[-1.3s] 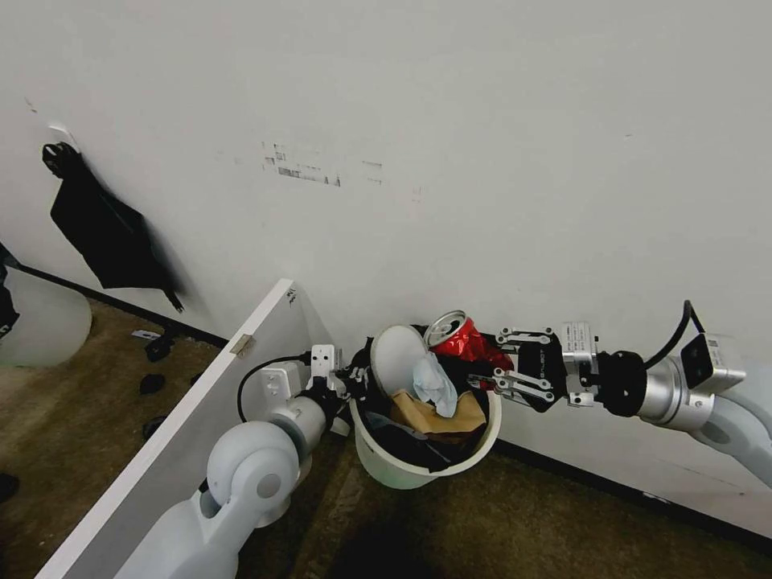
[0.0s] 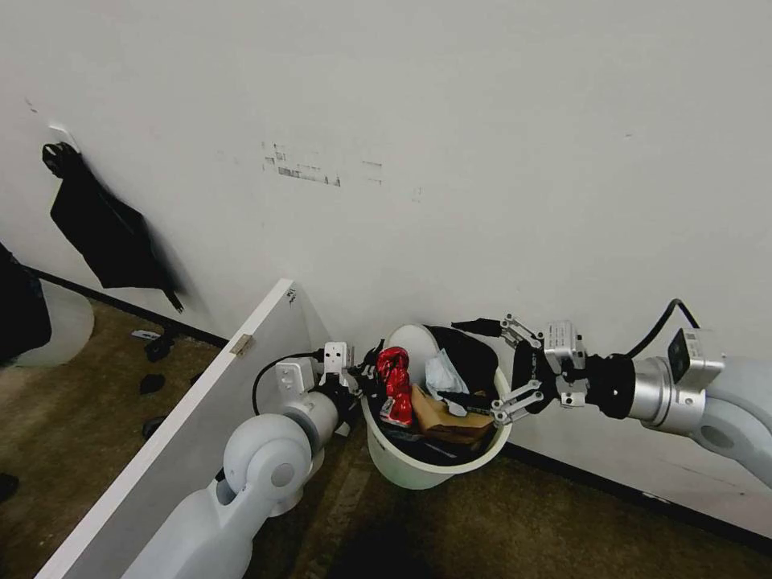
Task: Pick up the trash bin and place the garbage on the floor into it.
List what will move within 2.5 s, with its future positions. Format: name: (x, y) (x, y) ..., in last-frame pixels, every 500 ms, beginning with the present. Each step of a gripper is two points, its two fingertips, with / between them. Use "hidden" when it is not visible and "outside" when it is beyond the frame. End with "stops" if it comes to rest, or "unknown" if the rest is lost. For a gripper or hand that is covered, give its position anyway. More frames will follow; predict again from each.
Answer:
crushed red can: (394, 386) (391, 387) (388, 388) (381, 394) (372, 401) (364, 408)
pale green trash bin: (434, 407) (432, 407) (430, 407) (423, 410) (415, 415) (408, 420)
robot's left gripper: (379, 360)/(381, 360) (379, 361)/(381, 361) (373, 361)/(375, 361) (365, 359)/(367, 359) (347, 365)/(350, 365) (349, 372)/(352, 373)
robot's right gripper: (460, 323)/(447, 387) (461, 322)/(448, 393) (461, 311)/(446, 386) (468, 291)/(451, 367) (479, 279)/(457, 353) (486, 275)/(463, 343)

